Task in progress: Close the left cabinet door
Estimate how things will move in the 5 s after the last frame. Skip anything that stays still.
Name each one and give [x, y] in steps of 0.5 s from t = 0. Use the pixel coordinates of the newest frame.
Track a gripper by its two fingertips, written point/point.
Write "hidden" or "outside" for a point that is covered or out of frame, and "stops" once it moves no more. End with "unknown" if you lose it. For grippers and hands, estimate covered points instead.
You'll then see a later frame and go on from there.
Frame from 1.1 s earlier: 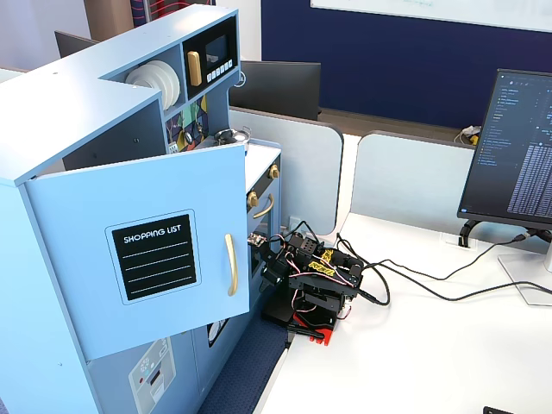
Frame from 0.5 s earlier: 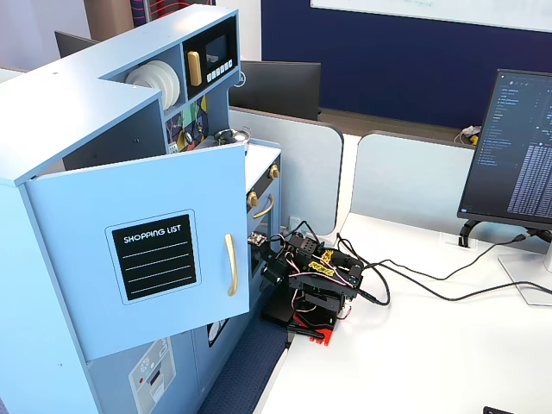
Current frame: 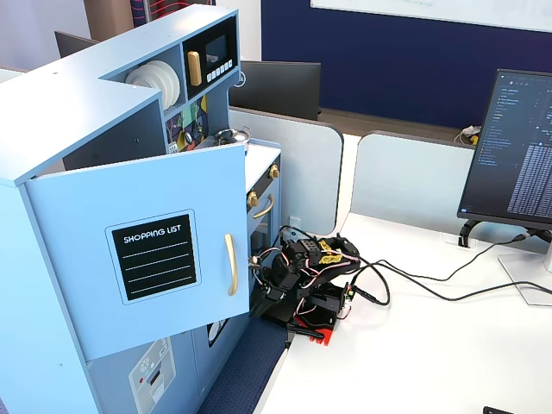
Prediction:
light blue cabinet door with shopping list: [148, 245] [148, 245] [148, 245] [146, 243] [135, 235] [125, 228] [112, 223] stops
black robot gripper: [244, 313]/[251, 317] [245, 327]/[254, 332] [246, 340]/[257, 346] [240, 345]/[252, 351] [204, 314]/[213, 323] [168, 284]/[174, 295] [150, 264]/[154, 275] [150, 263]/[154, 274] [196, 270]/[198, 279] [235, 275]/[235, 282] [255, 288]/[258, 291]

